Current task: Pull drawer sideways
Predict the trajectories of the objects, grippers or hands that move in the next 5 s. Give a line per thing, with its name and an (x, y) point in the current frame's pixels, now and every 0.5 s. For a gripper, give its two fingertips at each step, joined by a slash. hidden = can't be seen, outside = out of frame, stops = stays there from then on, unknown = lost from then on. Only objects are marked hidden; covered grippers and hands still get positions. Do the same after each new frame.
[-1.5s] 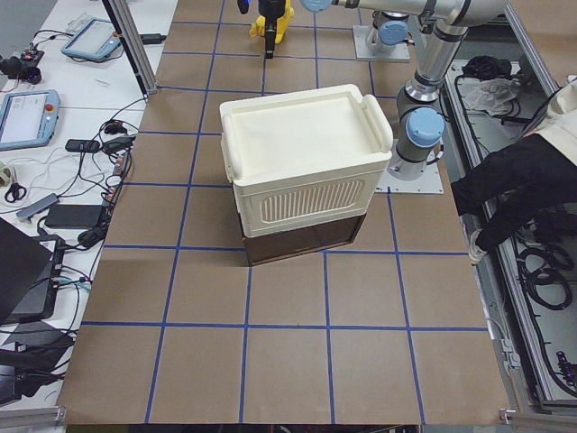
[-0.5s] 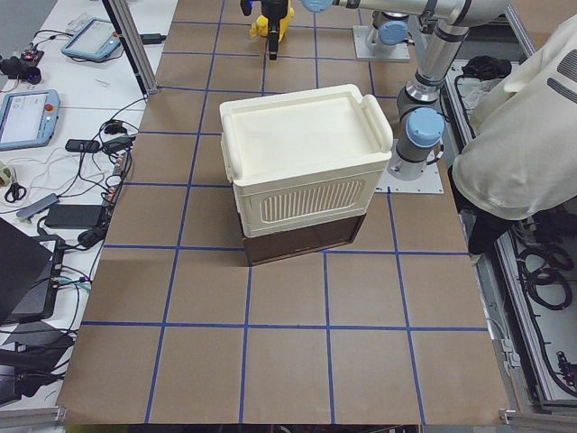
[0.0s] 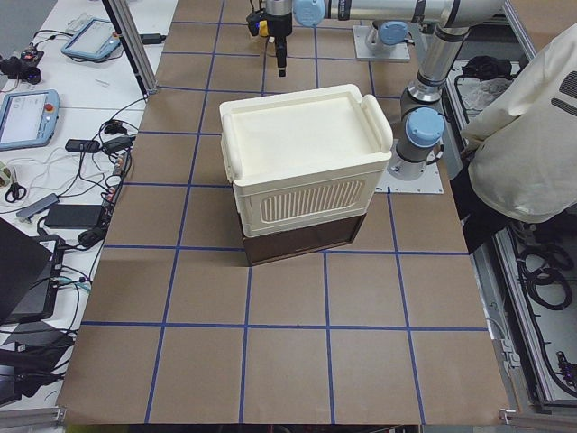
black robot gripper: (282, 77)/(282, 69) (280, 100)/(280, 92) (277, 123)/(277, 115) (276, 138)/(276, 130) (275, 147)/(275, 138) (275, 155)/(275, 147) (275, 156)/(275, 148) (276, 155)/(276, 148) (276, 154)/(276, 147) (277, 149)/(277, 143) (279, 144)/(279, 138)

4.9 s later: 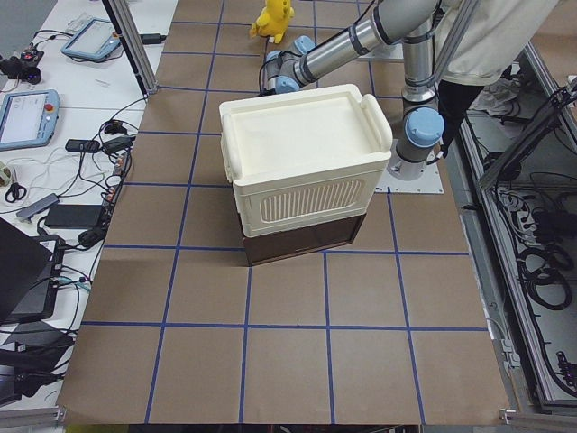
black robot gripper: (279, 144)/(279, 138) (280, 142)/(280, 135) (281, 139)/(281, 133) (281, 137)/(281, 131) (282, 135)/(282, 129) (282, 134)/(282, 128) (283, 132)/(283, 126) (284, 130)/(284, 123) (285, 115)/(285, 107) (284, 92)/(284, 84) (284, 69)/(284, 61)

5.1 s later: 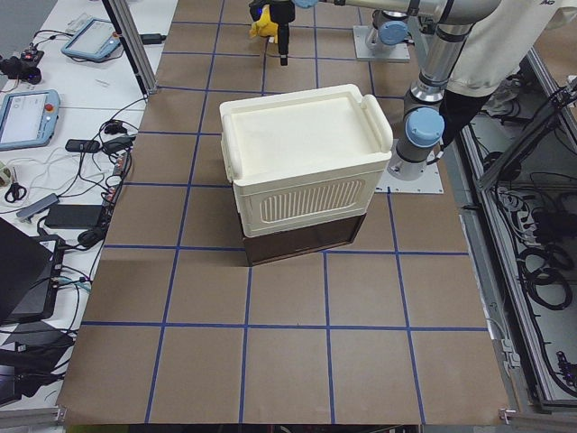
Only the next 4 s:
black robot gripper: (284, 65)/(284, 58) (287, 62)/(287, 55) (289, 60)/(290, 52) (292, 57)/(293, 50) stops

